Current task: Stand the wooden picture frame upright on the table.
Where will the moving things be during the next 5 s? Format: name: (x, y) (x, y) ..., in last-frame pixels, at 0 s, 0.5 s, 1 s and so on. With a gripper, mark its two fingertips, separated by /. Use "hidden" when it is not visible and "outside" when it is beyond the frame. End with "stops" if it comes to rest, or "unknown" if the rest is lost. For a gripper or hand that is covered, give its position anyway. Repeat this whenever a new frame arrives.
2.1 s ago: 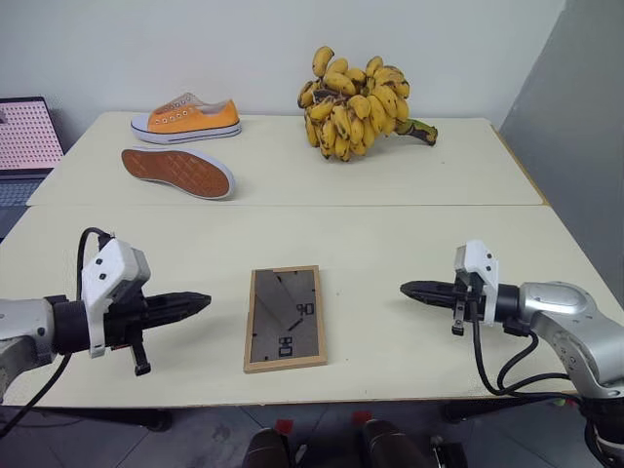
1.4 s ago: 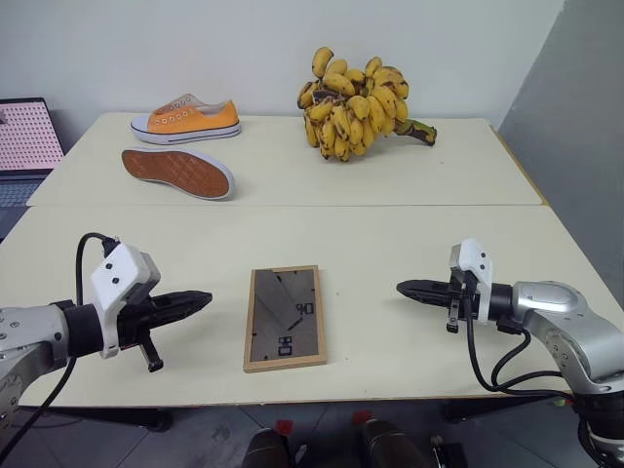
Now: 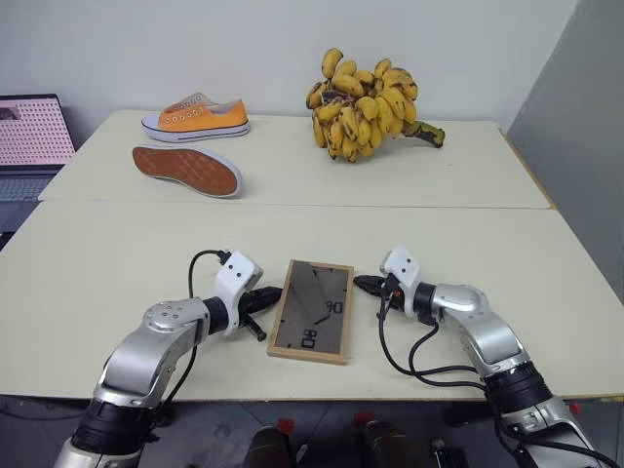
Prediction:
wooden picture frame: (312, 311) (343, 298) (344, 298) (344, 298) (344, 298) (343, 298) (335, 296) (331, 295) (327, 294) (317, 291) (311, 276)
left gripper: (284, 293)/(282, 291) (304, 284)/(303, 281) (283, 299)/(281, 297) (292, 288)/(290, 291) (309, 303)/(307, 306) (319, 306)/(314, 309) (317, 303)/(312, 307) (315, 305)/(310, 309) (311, 309)/(307, 312) (314, 305)/(310, 310) (303, 290)/(300, 294)
right gripper: (353, 281)/(355, 278) (367, 263)/(369, 260) (387, 286)/(389, 283) (401, 299)/(403, 296) (387, 298)/(389, 295) (373, 295)/(375, 292) (363, 290)/(365, 287) (365, 295)/(367, 292) (363, 298)/(365, 295) (350, 286)/(352, 283) (362, 284)/(364, 281)

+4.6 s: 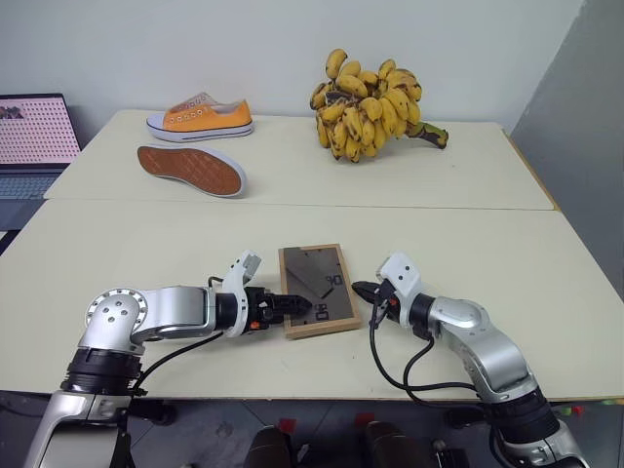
wooden picture frame: (318, 291) (310, 273) (291, 243) (317, 215) (343, 187) (349, 180) (353, 177) (352, 176) (337, 176) (337, 185) (333, 234)
left gripper: (313, 305)/(310, 310) (301, 286)/(298, 290) (279, 256)/(276, 260) (300, 236)/(297, 239) (321, 217)/(318, 219) (328, 211)/(324, 213) (331, 207)/(328, 210) (331, 204)/(327, 207) (319, 203)/(315, 206) (317, 210)/(313, 213) (314, 250)/(310, 253)
right gripper: (351, 286)/(353, 283) (365, 284)/(367, 281) (387, 276)/(389, 273) (367, 230)/(374, 223) (346, 185)/(360, 174) (341, 172)/(354, 162) (347, 175)/(357, 167) (353, 177)/(361, 170) (364, 184)/(379, 173) (395, 213)/(410, 194) (387, 216)/(395, 193)

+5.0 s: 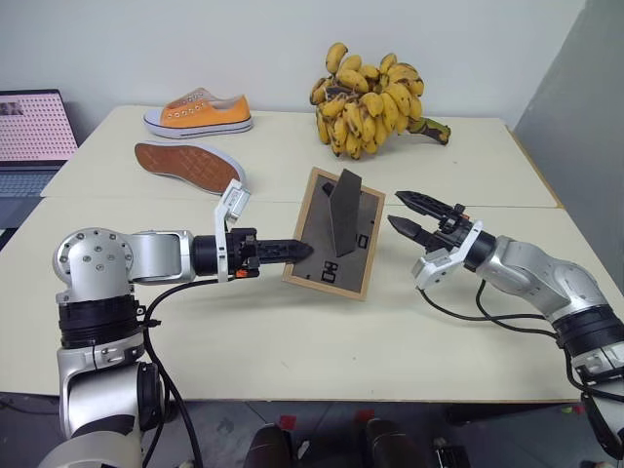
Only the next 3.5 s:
wooden picture frame: (333, 234) (337, 233) (340, 232) (343, 230) (342, 231) (336, 231) (324, 211) (313, 226)
left gripper: (314, 250)/(310, 253) (317, 249)/(313, 252) (320, 248)/(316, 251) (322, 245)/(318, 248) (320, 242)/(316, 246) (288, 234)/(296, 245) (229, 262)/(253, 284) (200, 273)/(229, 296)
right gripper: (387, 216)/(395, 193) (380, 219)/(385, 195) (374, 222)/(375, 198) (369, 218)/(368, 198) (367, 214)/(365, 201) (362, 219)/(360, 203) (332, 236)/(338, 220) (311, 265)/(322, 253)

